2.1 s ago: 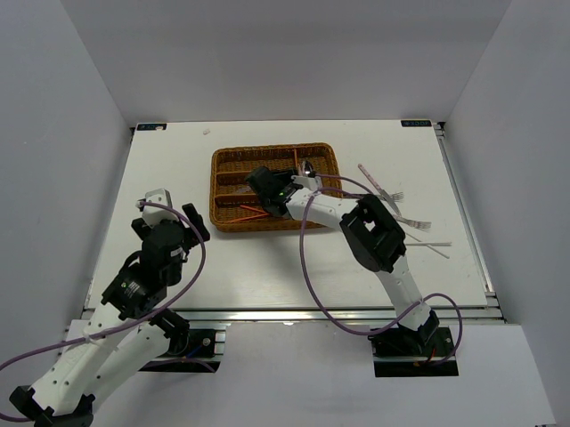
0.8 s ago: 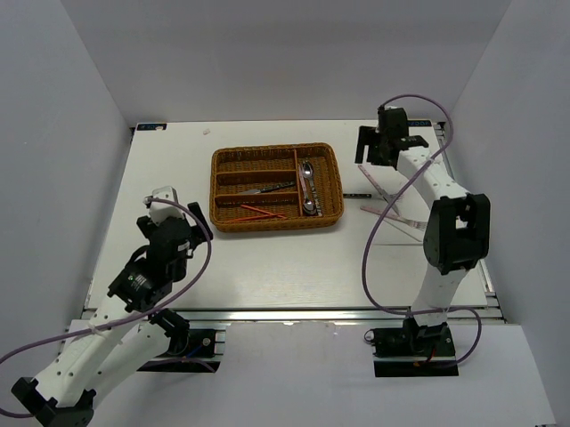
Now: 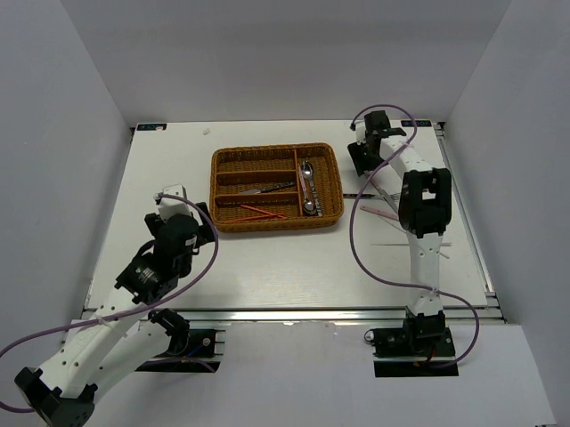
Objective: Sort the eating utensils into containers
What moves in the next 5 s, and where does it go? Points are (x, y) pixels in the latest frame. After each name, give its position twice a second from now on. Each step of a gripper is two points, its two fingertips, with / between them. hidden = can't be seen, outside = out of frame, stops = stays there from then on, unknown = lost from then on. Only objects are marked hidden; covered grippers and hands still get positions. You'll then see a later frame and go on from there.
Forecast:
pink-handled knife: (381, 190) (380, 188) (394, 165) (276, 169) (259, 172) (260, 187) stops
robot's right gripper: (360, 174)/(374, 169) (372, 175)/(373, 175) (387, 140)/(389, 140) (270, 152)/(271, 150) (240, 167)/(240, 165) (242, 179)/(244, 167) (276, 140)/(295, 122) (365, 169)/(379, 163) (351, 196)/(363, 185) (359, 193)/(361, 190) (384, 181)/(385, 180)

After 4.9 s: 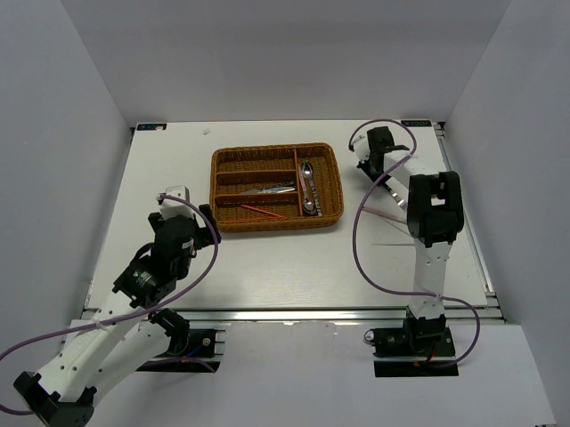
dark-handled fork: (388, 189) (316, 177) hidden hidden hidden (258, 161) stops
robot's left gripper: (181, 224)/(213, 220) (181, 224)/(213, 219) (181, 224)/(212, 219) (182, 223)/(213, 219) (181, 223)/(213, 219) (185, 223)/(217, 220) (190, 224)/(222, 223) stops
robot's right gripper: (382, 182)/(383, 181) (313, 132)/(314, 131) (234, 148)/(234, 147) (251, 149)/(251, 146) (255, 153)/(257, 138) (356, 168)/(377, 149) (363, 211)/(378, 197) (365, 212)/(374, 203) (375, 203)/(380, 199) (378, 194)/(380, 193) (382, 193)/(384, 192)

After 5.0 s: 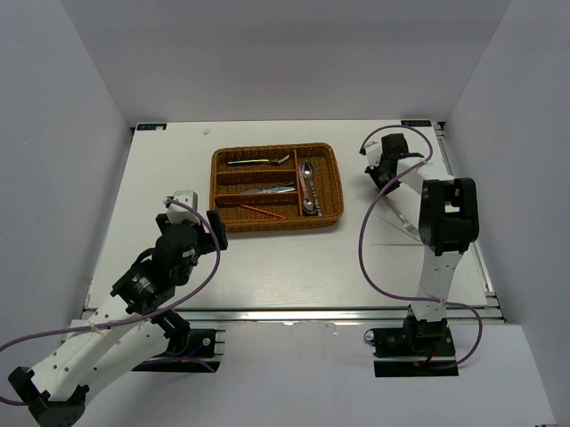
pink-handled fork: (397, 212) (392, 184) hidden (264, 154) (262, 160) (261, 165) stops
white chopstick: (413, 237) (413, 237) (413, 237) (413, 237) (413, 237) (413, 237) (413, 237) (413, 237) (413, 237) (406, 235) (393, 217)
white chopstick: (411, 244) (411, 244) (411, 244) (411, 244) (411, 244) (411, 244) (411, 244) (411, 244) (411, 244) (402, 244) (385, 231)
robot's left gripper: (191, 225)/(223, 224) (191, 226)/(223, 224) (190, 226)/(222, 225) (188, 226)/(220, 224) (189, 226)/(221, 224) (188, 226)/(220, 224) (210, 227)/(241, 228) (210, 229)/(241, 231) (213, 230)/(243, 233) stops
robot's right gripper: (382, 193)/(383, 192) (372, 159)/(373, 158) (282, 133)/(283, 132) (239, 151)/(239, 150) (237, 154)/(238, 142) (274, 137)/(293, 116) (387, 220)/(414, 224) (391, 232)/(407, 233) (394, 224)/(408, 224) (398, 218)/(399, 218) (389, 197)/(389, 197)

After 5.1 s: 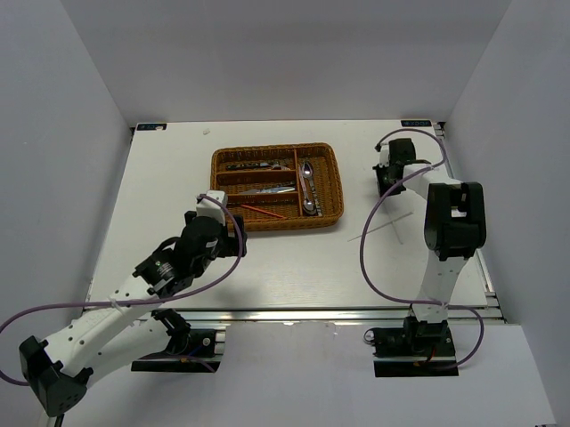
white chopstick: (389, 212) (385, 209) (376, 206) (375, 206) (374, 205) (375, 202) (361, 189) (311, 199) (261, 209) (260, 217) (260, 216)
white chopstick: (380, 227) (373, 235) (368, 244) stops
robot's left gripper: (215, 231)/(245, 234) (215, 232)/(245, 235) (215, 233)/(246, 236) (216, 234)/(246, 237) (217, 234)/(247, 238) (214, 233)/(244, 236) (198, 228)/(230, 227) stops
robot's right gripper: (382, 194)/(382, 194) (383, 183)/(383, 183) (376, 198)/(389, 198) (380, 220)/(391, 219) (383, 216)/(384, 215) (381, 216)/(381, 216) (359, 201)/(359, 201) (271, 196)/(271, 196) (276, 212)/(276, 212) (276, 207)/(280, 189) (336, 226)/(356, 209)

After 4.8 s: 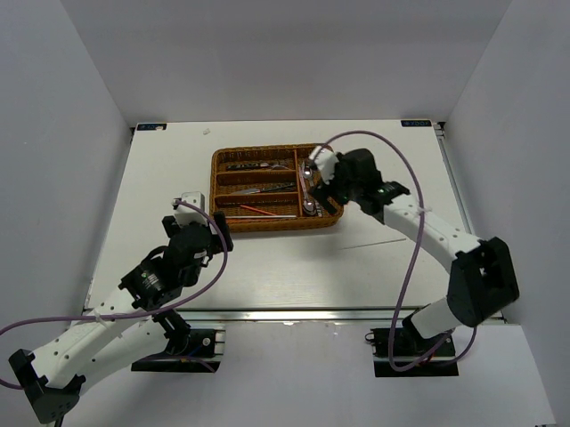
white chopstick: (368, 245) (368, 245) (368, 245) (368, 245) (368, 245) (361, 238) (333, 217) (275, 210) (263, 216) (261, 213) (258, 211)
robot's left gripper: (195, 228)/(227, 226) (201, 228)/(233, 227) (205, 228)/(236, 229) (207, 230)/(238, 231) (208, 230)/(239, 232) (208, 230)/(239, 231) (207, 230)/(239, 231) (202, 228)/(233, 229) (199, 227)/(230, 227) (204, 228)/(235, 230) (206, 230)/(237, 232)
robot's right gripper: (319, 201)/(335, 179) (362, 217)/(389, 221) (385, 229)/(396, 249) (398, 229)/(404, 245) (396, 238)/(399, 244) (394, 238)/(394, 238) (374, 221)/(374, 221) (299, 197)/(299, 197) (286, 211)/(286, 211) (287, 209)/(287, 209) (282, 195)/(285, 206)

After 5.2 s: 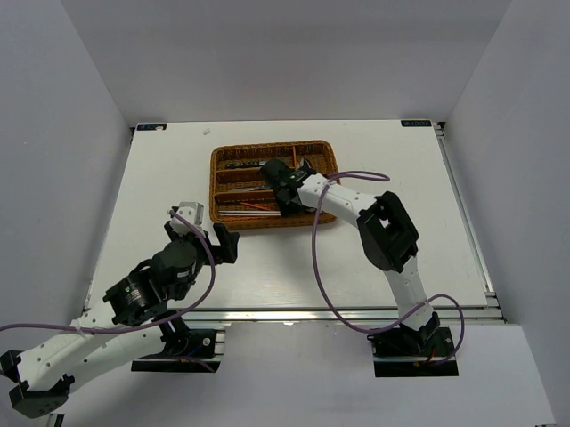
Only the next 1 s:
robot's left gripper: (206, 230)/(237, 233) (186, 232)/(218, 227) (155, 218)/(186, 202)
robot's right gripper: (280, 187)/(286, 205) (294, 148)/(304, 171) (356, 203)/(387, 205)

